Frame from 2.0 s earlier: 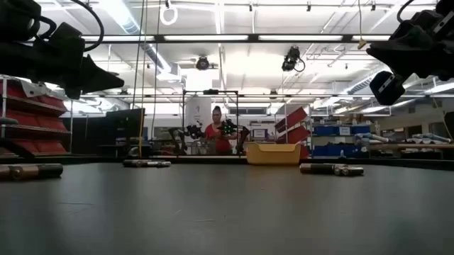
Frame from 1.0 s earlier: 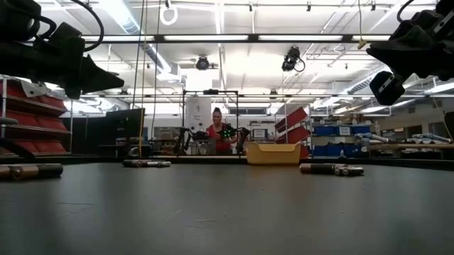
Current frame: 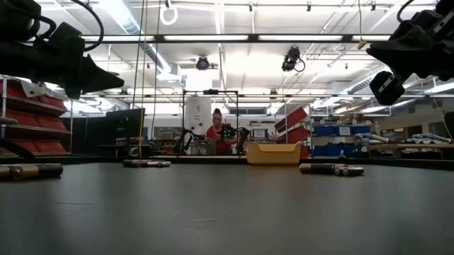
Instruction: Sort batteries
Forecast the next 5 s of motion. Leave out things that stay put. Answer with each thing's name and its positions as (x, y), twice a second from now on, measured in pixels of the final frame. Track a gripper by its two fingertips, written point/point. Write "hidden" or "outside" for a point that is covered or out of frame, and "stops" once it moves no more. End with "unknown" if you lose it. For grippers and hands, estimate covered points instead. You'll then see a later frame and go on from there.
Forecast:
left gripper: (123, 84)/(123, 81) (123, 62)/(123, 59) (123, 59)/(123, 56) (123, 60)/(123, 57) (124, 64)/(124, 61) (125, 72)/(125, 68) (125, 66)/(125, 63) (124, 64)/(124, 61) (126, 72)/(127, 68) (128, 72)/(131, 67) (128, 62)/(131, 59)
right gripper: (367, 51)/(370, 45) (367, 51)/(370, 45) (363, 53)/(367, 47) (358, 43)/(362, 38) (356, 30)/(359, 25) (346, 39)/(348, 34) (307, 48)/(308, 44) (280, 74)/(278, 71) (293, 120)/(291, 118) (318, 145)/(314, 143) (310, 144)/(301, 144)

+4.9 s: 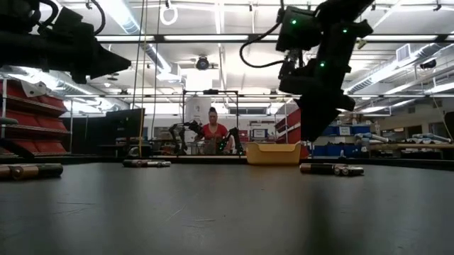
small dark battery: hidden hidden hidden hidden hidden (308, 167) (285, 158) (270, 144) (268, 139) (271, 140) hidden
silver and black battery: (336, 167) (336, 167) (336, 167) (336, 167) (336, 167) (362, 169) (377, 169) (389, 169) (402, 169) (416, 169) (427, 169)
left gripper: (128, 67)/(131, 63) (126, 44)/(128, 41) (130, 57)/(131, 54) (129, 55)/(131, 52) (130, 57)/(131, 54) (130, 57)/(131, 54) (130, 57)/(131, 54) (130, 57)/(131, 54) (130, 58)/(131, 55) (130, 59)/(131, 56) (130, 62)/(132, 59)
right gripper: (311, 142)/(303, 141) (306, 155)/(295, 154) (315, 151)/(302, 152) (319, 164)/(305, 163) (316, 170)/(309, 168) (307, 171)/(302, 169) (284, 159)/(279, 158) (270, 144)/(266, 143) (267, 138)/(263, 137) (276, 137)/(269, 137) (305, 134)/(294, 135)

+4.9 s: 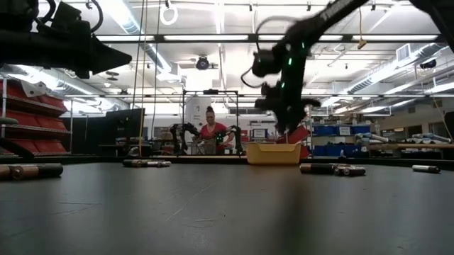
silver and black battery: (164, 164) (164, 164) (164, 164) (164, 164) (164, 164) (164, 164) (164, 164) (164, 164) (164, 164) (168, 164) (176, 164)
left gripper: (130, 61)/(132, 58) (130, 64)/(132, 61) (131, 66)/(132, 62) (131, 73)/(132, 70) (138, 102)/(140, 101) (138, 124)/(144, 122) (138, 129)/(142, 128) (137, 138)/(140, 136) (132, 155)/(138, 154) (130, 165)/(136, 163) (121, 167)/(127, 165)
right gripper: (291, 133)/(280, 134) (364, 138)/(350, 139) (431, 142)/(413, 145) (377, 139)/(362, 137) (336, 112)/(321, 111) (305, 86)/(296, 85) (272, 90)/(267, 87) (248, 92)/(247, 88) (259, 89)/(258, 85) stops

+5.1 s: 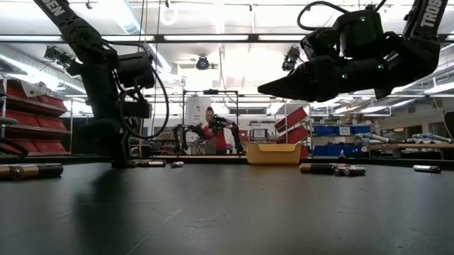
silver and black battery: (177, 164) (187, 165) (198, 165) (208, 165) (219, 166) (223, 166) (226, 166) (229, 166) stops
left gripper: (119, 167)/(125, 165) (121, 167)/(125, 164) outside outside outside outside outside outside (77, 117)/(83, 116) (192, 136)/(196, 135) (201, 139)/(206, 137)
right gripper: (259, 91)/(258, 88) (259, 91)/(258, 87) (258, 99)/(256, 96) (257, 109)/(255, 106) (256, 120)/(253, 117) (254, 119)/(252, 116) (253, 116)/(251, 113) (252, 113)/(250, 110) (250, 112)/(248, 108) (261, 130)/(258, 127) (263, 136)/(260, 132)

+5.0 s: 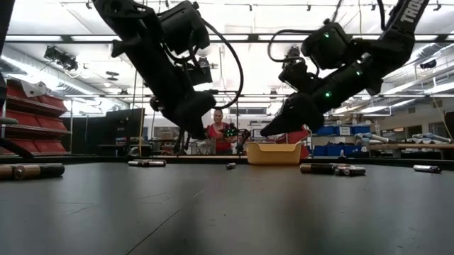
silver and black battery: (231, 166) (230, 166) (230, 166) (229, 166) (230, 166) (236, 166) (250, 156) (271, 139) hidden hidden hidden
black and copper battery: (40, 171) (40, 171) (41, 171) (46, 171) (59, 172) (80, 173) (105, 173) (132, 173) (162, 174) (194, 175) (226, 177)
left gripper: (201, 139)/(206, 137) (185, 133)/(188, 132) (173, 127)/(176, 125) (170, 123)/(173, 120) (171, 121)/(175, 118) (175, 113)/(179, 109) (178, 107)/(182, 103) (178, 107)/(182, 102) (181, 102)/(185, 98) (185, 96)/(190, 90) (199, 98)/(205, 92)
right gripper: (263, 136)/(260, 132) (243, 141)/(238, 137) (234, 154)/(227, 150) (234, 165)/(227, 162) (235, 168)/(230, 166) (239, 167)/(236, 165) (252, 157)/(249, 155) (271, 140)/(268, 139) (282, 121)/(279, 120) (287, 100)/(284, 98) (302, 88)/(300, 85)

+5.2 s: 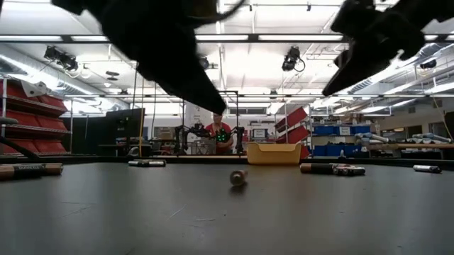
black and copper battery: (239, 177) (261, 177) (244, 177) (225, 177) (214, 167) (184, 124) hidden hidden hidden hidden hidden
left gripper: (221, 114)/(226, 108) (276, 158)/(252, 153) (273, 183)/(251, 176) (241, 185)/(231, 180) (204, 175)/(202, 169) (174, 127)/(174, 123) outside outside outside outside outside
right gripper: (325, 96)/(322, 93) (335, 88)/(332, 84) (336, 81)/(333, 78) (333, 77)/(330, 73) (331, 74)/(328, 69) (328, 72)/(326, 69) (314, 69)/(312, 66) (304, 65)/(302, 61) (296, 62)/(294, 58) (295, 72)/(294, 68) (295, 81)/(293, 78)

